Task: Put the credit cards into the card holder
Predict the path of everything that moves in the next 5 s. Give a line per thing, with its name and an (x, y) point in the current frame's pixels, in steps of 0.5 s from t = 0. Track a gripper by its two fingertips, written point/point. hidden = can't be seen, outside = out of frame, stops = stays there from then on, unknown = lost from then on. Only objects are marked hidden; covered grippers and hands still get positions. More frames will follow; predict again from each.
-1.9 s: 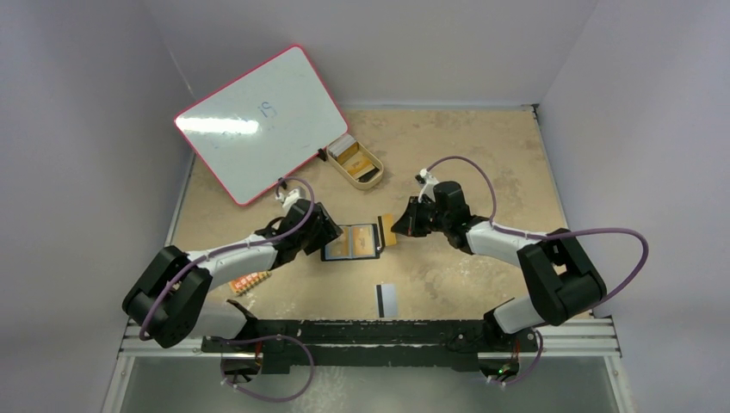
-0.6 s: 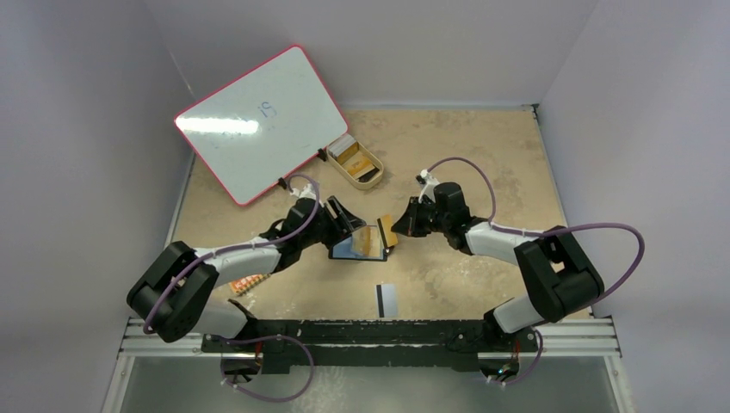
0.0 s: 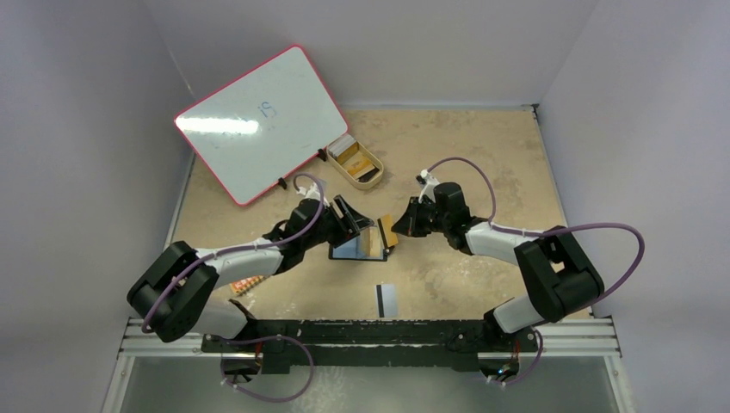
robot's left gripper: (359, 231)/(372, 222) (362, 229)/(375, 222) (359, 231)/(374, 224) (349, 235)/(365, 229) (356, 230)/(371, 224) (357, 233)/(372, 227) (354, 233)/(371, 227) (353, 233)/(371, 227) (351, 234)/(371, 227) (327, 231)/(349, 223) (344, 233)/(355, 229)
robot's right gripper: (392, 228)/(392, 228) (392, 228)/(392, 228) (392, 228)/(392, 228) (392, 228)/(392, 228) (392, 228)/(392, 228) (396, 228)/(396, 228) (398, 221)/(398, 221) (384, 233)/(384, 233) (379, 237)/(379, 237) (399, 225)/(399, 225) (386, 223)/(386, 223)

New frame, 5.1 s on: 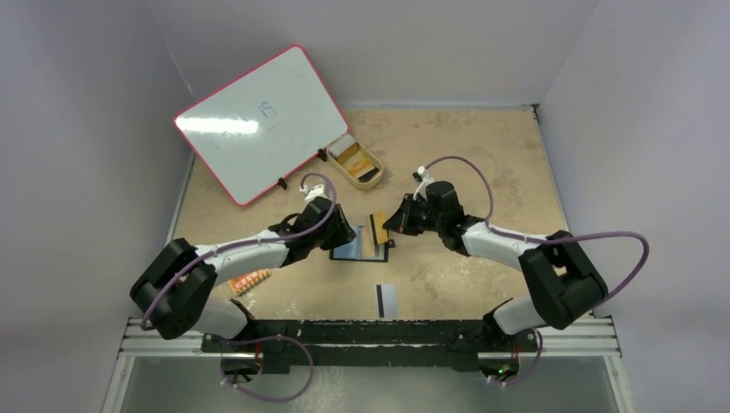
gold credit card: (380, 227) (371, 237) (368, 240) (365, 240) (362, 240) (358, 240) (352, 241) stops
robot's left gripper: (343, 237)/(354, 234) (327, 245)/(338, 242) (319, 247)/(335, 241) (324, 249)/(341, 243) (327, 249)/(343, 243) (329, 250)/(346, 244) (332, 252)/(347, 245) (321, 238)/(341, 230) (285, 212)/(312, 205) (268, 220)/(296, 215) (264, 219)/(292, 214)
robot's right gripper: (384, 225)/(384, 225) (376, 233)/(376, 233) (373, 237)/(373, 237) (370, 240)/(370, 240) (367, 238)/(367, 238) (362, 238)/(362, 238) (356, 239)/(359, 240) (362, 220)/(370, 221) (362, 157)/(372, 159) (345, 149)/(357, 157) (343, 143)/(353, 153)

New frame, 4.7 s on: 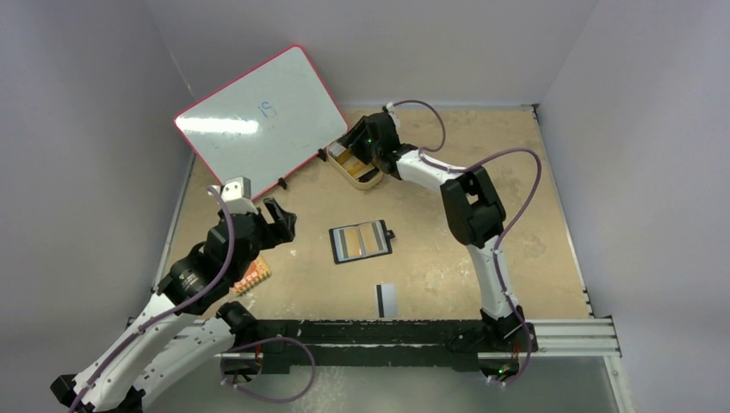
gold credit card: (348, 153) (348, 153) (348, 153) (348, 153) (350, 153) (352, 157) (350, 178) (350, 192) (354, 195) stops
robot's left gripper: (266, 220)/(294, 215) (264, 219)/(292, 214) (264, 219)/(292, 214) (264, 219)/(292, 214) (264, 220)/(293, 215) (265, 221)/(293, 216) (288, 227)/(312, 221) (319, 203)/(331, 198) (342, 193)/(345, 191) (337, 198)/(347, 194) (345, 191)/(346, 191)
robot's right gripper: (340, 141)/(351, 150) (343, 145)/(353, 155) (344, 141)/(351, 149) (347, 143)/(350, 147) (353, 146)/(353, 147) (356, 153)/(356, 153) (352, 179)/(352, 179) (358, 188)/(358, 188) (361, 189)/(361, 189) stops

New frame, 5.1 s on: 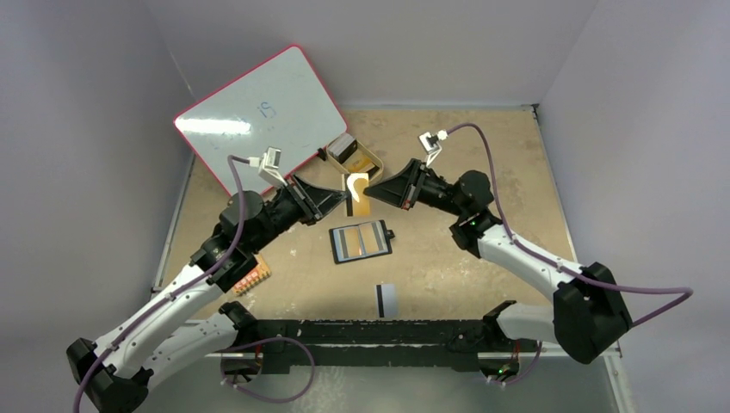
gold credit card: (357, 195) (352, 214) (357, 238) (354, 241) (352, 242) (355, 245) (357, 241) (356, 243) (358, 245) (360, 240) (366, 241)
robot's left gripper: (346, 193)/(346, 193) (343, 212)/(344, 211) (348, 236)/(349, 235) (345, 239)/(346, 238) (344, 239)/(345, 239) (347, 242)/(348, 242) (349, 239)/(350, 239) (349, 239)/(350, 239) (350, 240)/(351, 240) stops
robot's right gripper: (364, 190)/(364, 190) (374, 189)/(382, 188) (383, 218)/(393, 216) (386, 225)/(391, 223) (385, 236)/(388, 236) stops

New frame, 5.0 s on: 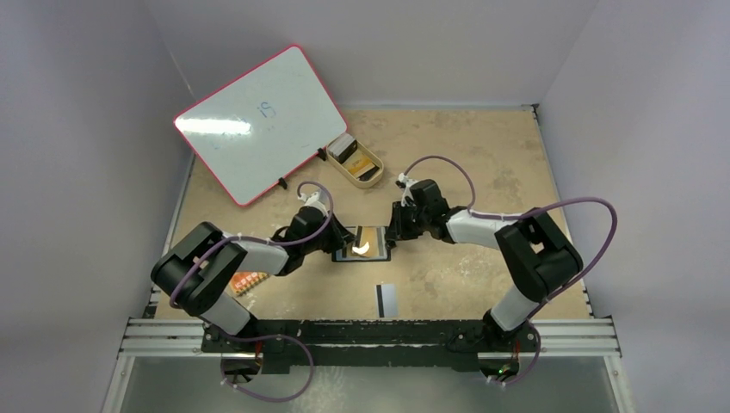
robot's left gripper: (356, 237)/(357, 237) (355, 237)/(356, 237) (352, 239)/(353, 239) (352, 236)/(353, 236) (352, 233)/(353, 233) (352, 235)/(354, 235) (351, 238)/(357, 235) (355, 238)/(363, 235) (364, 240)/(372, 238) (365, 240)/(375, 238) (334, 231)/(346, 226)

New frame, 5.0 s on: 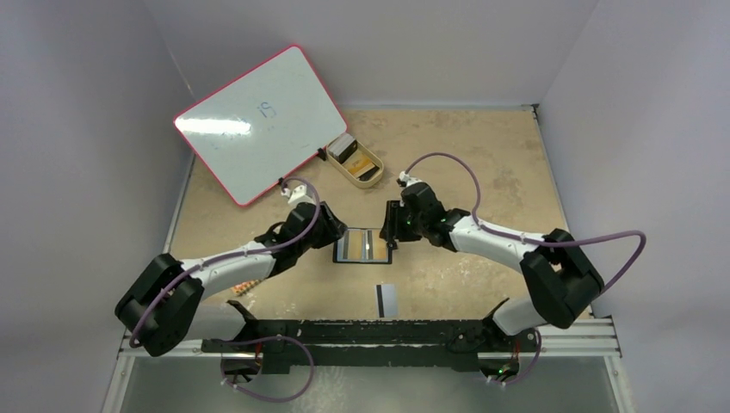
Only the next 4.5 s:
black card holder: (363, 245) (363, 245) (367, 243) (370, 240) (348, 244) (345, 244) (345, 244) (348, 242) (355, 240) (347, 242)
gold credit card: (378, 245) (378, 245) (381, 242) (375, 239) (359, 243) (357, 243) (356, 243) (357, 241) hidden hidden
robot's left gripper: (333, 231)/(345, 226) (326, 244)/(340, 238) (340, 240)/(353, 233) (357, 234)/(366, 225) (355, 235)/(363, 226) (312, 229)/(331, 218) (307, 246)/(326, 233) (327, 240)/(341, 227) (340, 233)/(349, 223) (334, 238)/(343, 231)
robot's right gripper: (382, 234)/(394, 233) (387, 240)/(400, 239) (395, 242)/(397, 242) (390, 238)/(390, 238) (371, 241)/(371, 241) (370, 242)/(370, 242) (368, 242)/(368, 242) (367, 240)/(367, 240) (366, 240)/(366, 240) (354, 240)/(354, 240)

